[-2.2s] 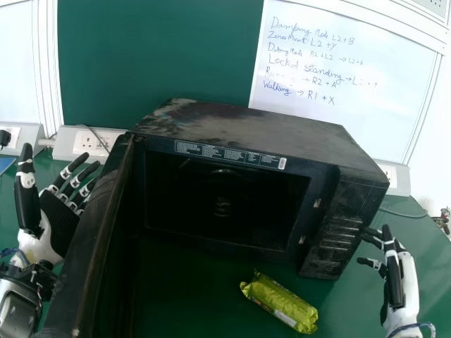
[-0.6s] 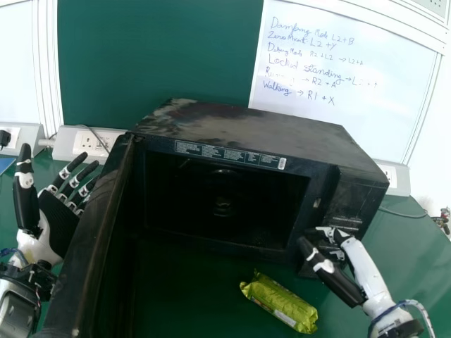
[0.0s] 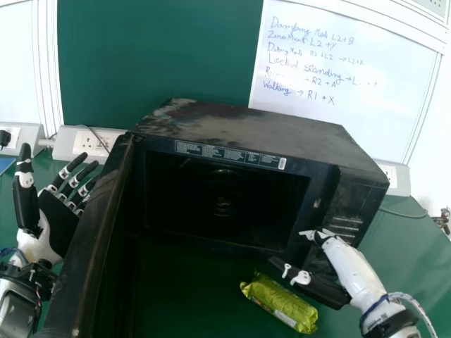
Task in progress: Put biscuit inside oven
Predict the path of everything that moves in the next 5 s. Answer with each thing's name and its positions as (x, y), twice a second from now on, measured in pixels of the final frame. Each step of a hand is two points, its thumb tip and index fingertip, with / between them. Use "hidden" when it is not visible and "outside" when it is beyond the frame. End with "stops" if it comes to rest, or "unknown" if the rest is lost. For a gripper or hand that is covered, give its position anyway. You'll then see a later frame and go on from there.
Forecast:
right robot hand: (271, 259)/(290, 237) (253, 280)/(277, 251) (247, 297)/(273, 266) (249, 299)/(277, 268) (253, 310)/(281, 278) (255, 319)/(284, 286) (254, 324)/(283, 288) (256, 323)/(283, 288) (257, 314)/(285, 286) (258, 313)/(286, 287) (256, 325)/(286, 293)

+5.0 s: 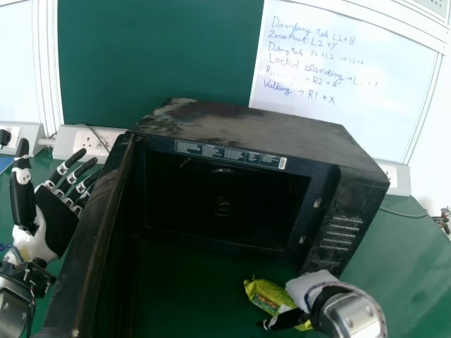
green biscuit packet: (279, 303) (271, 308) (271, 307) (271, 305) (271, 304) (266, 304) (261, 303) (257, 302) (254, 296) (252, 283) (249, 268)
right robot hand: (256, 325)/(286, 293) (254, 329)/(278, 297) (254, 323)/(276, 295) (255, 318)/(273, 292) (256, 312)/(271, 290) (247, 303)/(268, 286) (241, 302)/(263, 284) (236, 301)/(259, 283) (233, 293)/(257, 276) (230, 280)/(254, 263) (227, 263)/(250, 247)

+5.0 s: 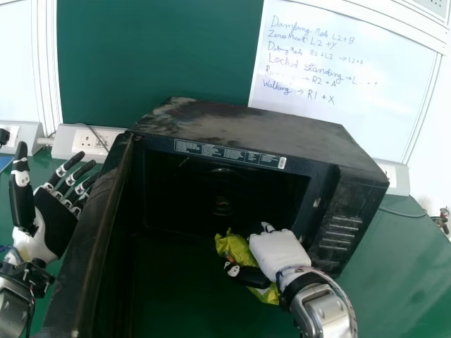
green biscuit packet: (249, 268) (247, 249) (240, 237) (233, 226) (227, 218) (225, 207) (223, 198) (222, 191) (225, 185) (227, 189) (229, 190)
right robot hand: (227, 263)/(250, 247) (225, 246)/(249, 229) (219, 234)/(243, 216) (211, 222)/(235, 205) (205, 214)/(229, 198) (204, 204)/(228, 188) (202, 193)/(226, 179) (202, 184)/(226, 173) (205, 176)/(230, 168) (207, 180)/(232, 171) (210, 181)/(234, 172)

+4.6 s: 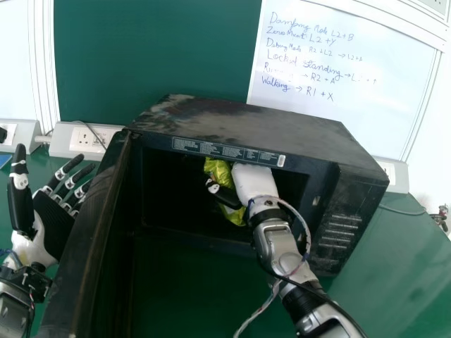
green biscuit packet: (227, 189) (229, 191) (230, 189) (230, 188) (231, 186) (231, 185) (232, 186) (233, 189) (213, 202) (208, 206) (208, 206)
right robot hand: (208, 181)/(232, 172) (211, 181)/(235, 172) (212, 180)/(236, 172) (212, 178)/(236, 170) (213, 176)/(237, 169) (214, 175)/(238, 168) (214, 178)/(238, 169) (215, 183)/(238, 170) (215, 186)/(238, 167) (214, 184)/(236, 165) (210, 179)/(232, 162)

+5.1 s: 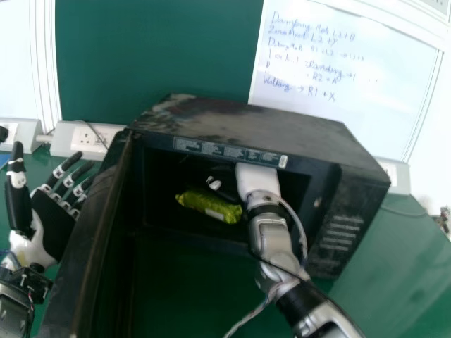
black microwave door: (101, 255) (101, 255) (101, 255) (101, 255) (101, 255) (101, 255) (109, 255) (131, 256) (161, 254) (185, 246) (189, 243)
left robot hand: (18, 142)/(81, 153) (19, 143)/(83, 153) (19, 143)/(84, 154) (20, 143)/(84, 154) (21, 142)/(85, 154) (24, 144)/(86, 155) (32, 146)/(91, 158) (41, 148)/(98, 161) (50, 152)/(106, 165) (55, 155)/(112, 169) (58, 158)/(115, 172)
right robot hand: (209, 177)/(230, 161) (216, 186)/(230, 172) (223, 198)/(231, 186) (229, 214)/(234, 201) (234, 233)/(237, 215) (253, 238)/(250, 222) (291, 229)/(280, 220) (324, 228)/(304, 224) (347, 225)/(319, 225) (368, 225)/(343, 228) (397, 228)/(373, 229)

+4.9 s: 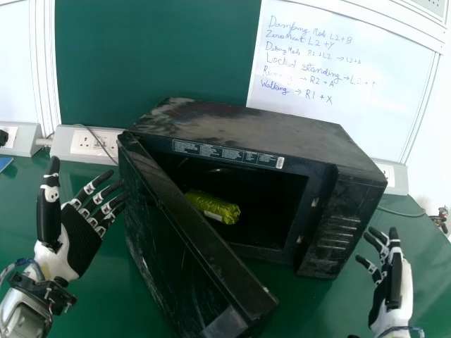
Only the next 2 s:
black microwave door: (187, 244) (197, 238) (207, 228) (216, 219) (225, 209)
left robot hand: (55, 158)/(113, 171) (70, 161)/(125, 177) (89, 162)/(141, 179) (108, 162)/(158, 181) (127, 163)/(175, 184)
right robot hand: (393, 228)/(369, 229) (410, 227)/(388, 229) stops

